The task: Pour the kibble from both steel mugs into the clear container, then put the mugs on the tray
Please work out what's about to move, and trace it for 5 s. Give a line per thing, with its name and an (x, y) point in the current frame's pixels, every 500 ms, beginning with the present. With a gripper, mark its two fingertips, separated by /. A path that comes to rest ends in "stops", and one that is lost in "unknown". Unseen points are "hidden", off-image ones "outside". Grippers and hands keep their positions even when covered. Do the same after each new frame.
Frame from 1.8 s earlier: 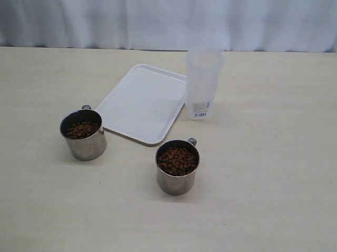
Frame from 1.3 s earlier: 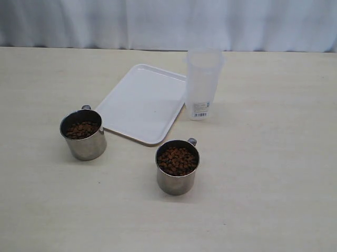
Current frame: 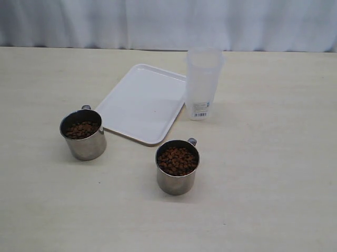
robot's left gripper: outside outside (10, 139)/(10, 139) (50, 154)/(50, 154) (51, 151)/(51, 151) (66, 160)/(66, 160) (53, 144)/(72, 165) (58, 133)/(77, 153) (64, 136)/(81, 155) (66, 136)/(83, 156) (77, 134)/(93, 154)

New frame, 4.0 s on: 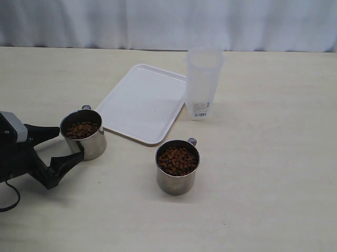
steel mug with kibble: (84, 134) (84, 134) (84, 134) (84, 133) (83, 131) (81, 124) (70, 96) (58, 67) (99, 37) (149, 30) (159, 28)
robot's left gripper: (64, 136)/(81, 155) (66, 136)/(83, 156) (77, 134)/(93, 154) (78, 124)/(95, 143) (86, 123)/(102, 141) (89, 122)/(104, 141) (89, 122)/(103, 138) (62, 64)/(81, 79) (103, 24)/(123, 43) (154, 22)/(172, 42) (152, 13)/(172, 34)

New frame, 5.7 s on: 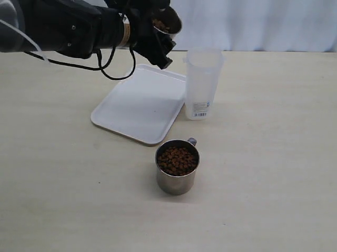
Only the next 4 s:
steel mug with kibble: (158, 30) (157, 32) (159, 30) (165, 31) (175, 33) (177, 34) (175, 33) (180, 37) (177, 43)
robot's left gripper: (152, 20)/(171, 43) (152, 8)/(170, 33) (151, 7)/(168, 33) (157, 8)/(172, 36) (164, 9)/(178, 38) (169, 8)/(180, 38) (173, 10)/(182, 41) (175, 12)/(184, 44) (172, 20)/(178, 50)

